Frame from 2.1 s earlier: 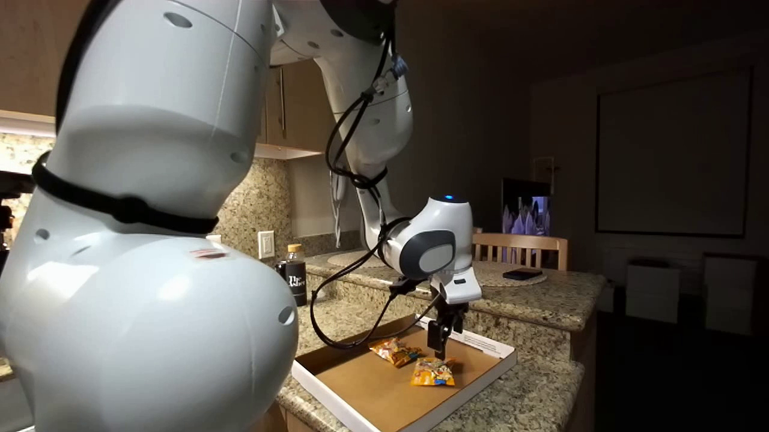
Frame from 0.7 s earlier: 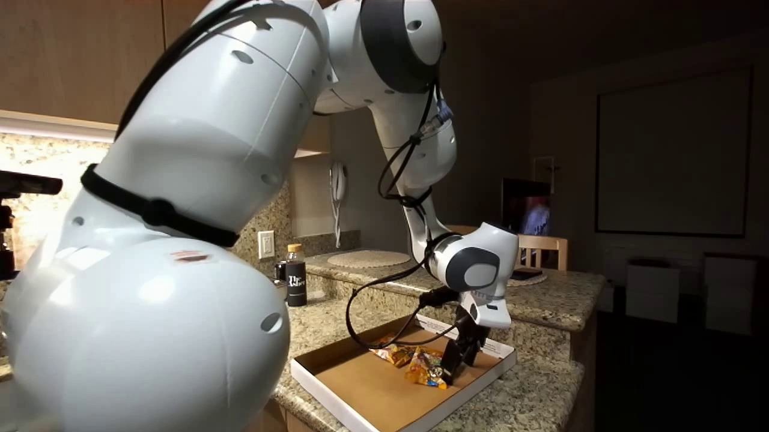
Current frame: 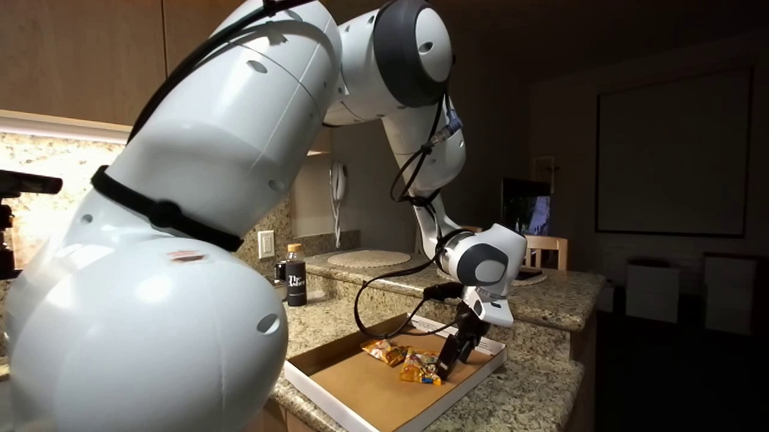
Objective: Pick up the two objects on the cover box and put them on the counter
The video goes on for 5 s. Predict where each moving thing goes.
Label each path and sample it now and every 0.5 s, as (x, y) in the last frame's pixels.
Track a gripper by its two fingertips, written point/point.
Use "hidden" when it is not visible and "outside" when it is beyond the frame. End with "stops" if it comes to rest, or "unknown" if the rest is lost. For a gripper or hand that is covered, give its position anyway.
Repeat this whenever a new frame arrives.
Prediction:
orange snack packet: (421, 367) (406, 366) (402, 366) (401, 366) (398, 368) (402, 369) (406, 369) (411, 370) (409, 369) (408, 368) (400, 361)
orange snack packet: (386, 352) (367, 350) stops
white cardboard box lid: (394, 372) (377, 373) stops
gripper: (443, 377)/(460, 365) (424, 368)/(437, 355) (418, 366)/(429, 353) (416, 369)/(426, 354) (405, 368)/(408, 351) (405, 363)/(404, 346) (414, 376)/(417, 360) (419, 373)/(427, 356) (409, 366)/(416, 346) (431, 383)/(438, 358) (420, 365)/(431, 338)

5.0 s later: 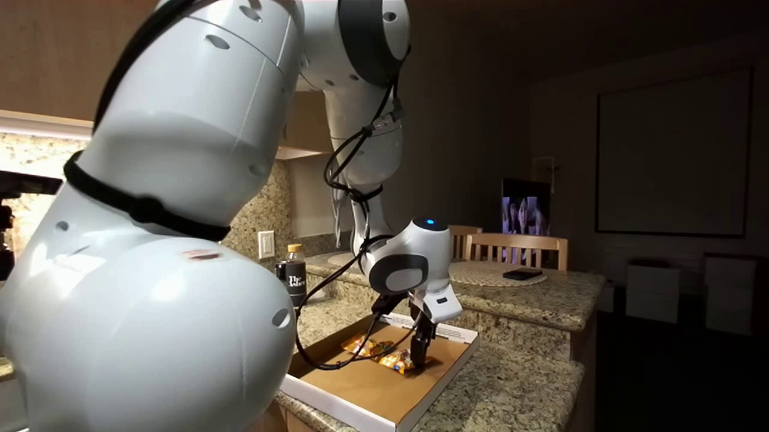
orange snack packet: (400, 361) (398, 362) (401, 361) (406, 359) (412, 357) (421, 341) (430, 308) (441, 287) (456, 286) (466, 284) (466, 284)
gripper: (420, 365)/(431, 338) (416, 375)/(427, 350) (421, 376)/(431, 352) (423, 372)/(428, 360) (427, 365)/(427, 363) (431, 353)/(432, 352) (433, 314)/(433, 313) (458, 268)/(459, 267) (479, 268)/(479, 267) (477, 270)/(481, 259) (450, 299)/(459, 278)

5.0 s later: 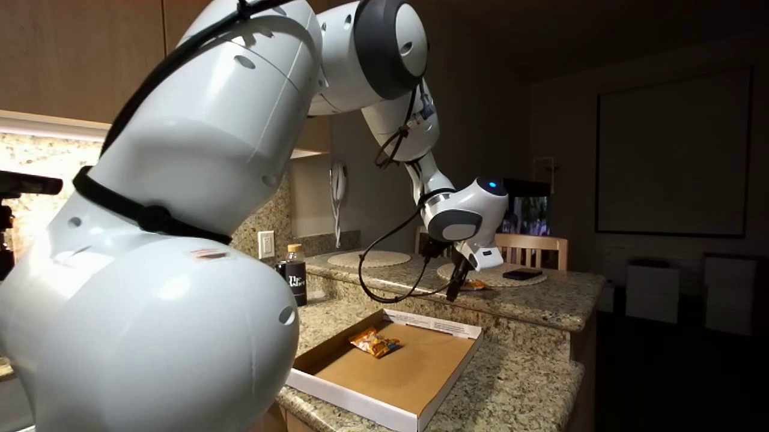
gripper: (450, 299)/(459, 278) (425, 334)/(430, 312) (404, 345)/(401, 324) (397, 347)/(391, 328) (396, 343)/(394, 324) (400, 341)/(399, 321) (398, 347)/(396, 327) (401, 349)/(400, 336) (399, 346)/(398, 338) (396, 347)/(393, 331) (390, 347)/(387, 334)

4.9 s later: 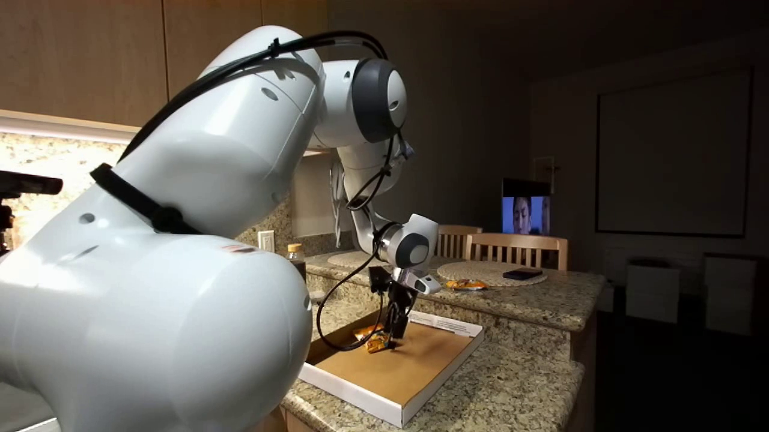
orange snack packet: (375, 338) (376, 336) (377, 334) (389, 322) (407, 302) (419, 275) (439, 251) (444, 272) (448, 277) stops
gripper: (391, 347)/(387, 332) (389, 346)/(388, 338) (389, 341)/(389, 341) (396, 327)/(396, 326) (403, 291)/(403, 290) (420, 263)/(420, 261) (441, 236)/(441, 234) (441, 261)/(442, 257) (434, 260)/(435, 245) (434, 286)/(433, 261) (418, 313)/(412, 287)

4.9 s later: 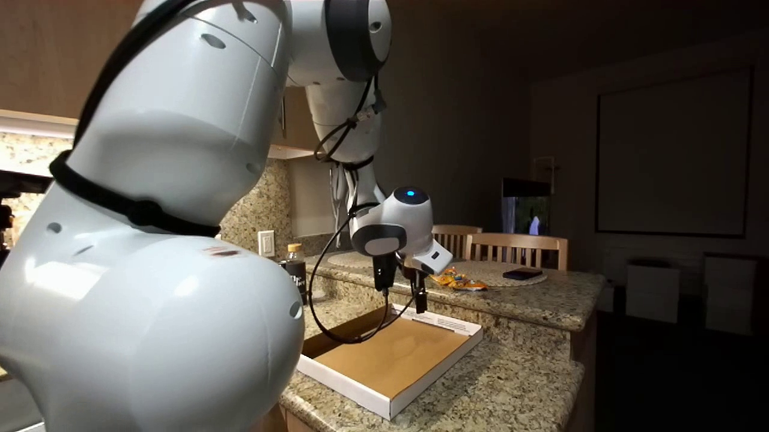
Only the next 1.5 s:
gripper: (420, 310)/(415, 284) (418, 354)/(404, 329) (426, 327)/(399, 314) (466, 286)/(433, 288)

